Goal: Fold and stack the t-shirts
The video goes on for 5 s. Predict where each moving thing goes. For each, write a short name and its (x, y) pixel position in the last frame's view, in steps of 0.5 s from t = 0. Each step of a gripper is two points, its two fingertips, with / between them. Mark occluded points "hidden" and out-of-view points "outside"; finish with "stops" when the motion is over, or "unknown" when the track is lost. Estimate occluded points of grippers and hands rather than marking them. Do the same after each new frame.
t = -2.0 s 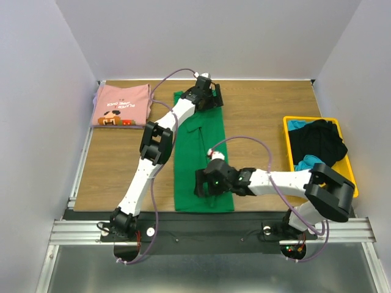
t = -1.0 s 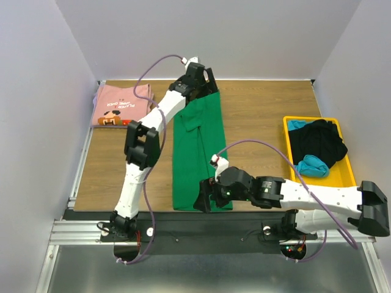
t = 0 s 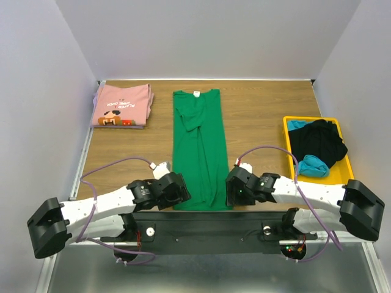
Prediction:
green t-shirt: (200, 153) (200, 153) (200, 150) (199, 134) (199, 130) stops
robot's left gripper: (173, 202)/(190, 196) (176, 208)/(183, 206) (183, 200)/(183, 200) (179, 160)/(179, 160) (179, 137)/(179, 137) (180, 131)/(180, 131) (173, 131)/(190, 125) (165, 161)/(182, 153) (163, 163)/(180, 155) (165, 167)/(181, 159) (170, 163)/(179, 158)
robot's right gripper: (227, 204)/(240, 203) (224, 205)/(229, 206) (224, 199)/(224, 199) (217, 156)/(217, 156) (217, 136)/(217, 136) (217, 132)/(217, 132) (208, 128)/(227, 131) (205, 137)/(223, 138) (204, 121)/(221, 123) (216, 135)/(233, 137) (223, 162)/(234, 165)

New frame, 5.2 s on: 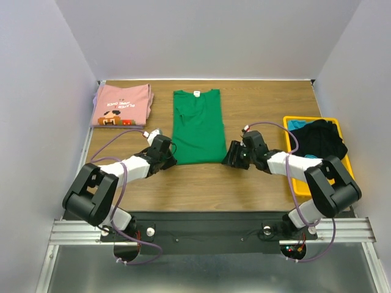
green t-shirt: (199, 128) (203, 136) (206, 146) (206, 150) (204, 138) (202, 133) (201, 131) (201, 131) (206, 146) (211, 165) (215, 172)
robot's left gripper: (174, 161)/(176, 160) (176, 161)/(176, 161) (190, 184)/(190, 184) (187, 172)/(187, 172) (176, 134)/(176, 134) (176, 117)/(176, 117) (168, 112)/(185, 104) (165, 136)/(181, 128) (158, 155)/(175, 146) (170, 162)/(187, 156) (186, 166)/(202, 164)
robot's right gripper: (221, 163)/(230, 166) (224, 164)/(224, 164) (237, 181)/(237, 181) (239, 164)/(239, 164) (233, 125)/(233, 125) (229, 109)/(229, 109) (215, 104)/(231, 109) (199, 123)/(214, 125) (196, 156)/(213, 153) (208, 178)/(225, 173) (227, 156)/(246, 158)

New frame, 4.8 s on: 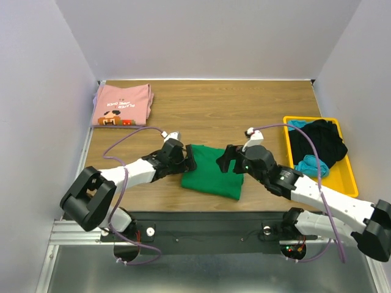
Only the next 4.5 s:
green t-shirt: (213, 172) (218, 172) (210, 157) (168, 114) (139, 96) (134, 97) (129, 102) stops
robot's left gripper: (179, 167)/(196, 164) (200, 163)/(203, 163) (191, 144)/(192, 144) (154, 103)/(154, 103) (133, 78)/(134, 78) (118, 79)/(119, 78) (100, 90)/(118, 86) (93, 86)/(111, 77) (146, 130)/(166, 122) (157, 157)/(176, 149)
robot's right gripper: (218, 159)/(236, 158) (230, 157)/(249, 159) (236, 157)/(255, 160) (238, 156)/(257, 159) (238, 156)/(258, 160) (238, 157)/(258, 160) (238, 158)/(259, 161) (239, 158)/(259, 161) (237, 158)/(257, 162) (237, 165)/(255, 170)

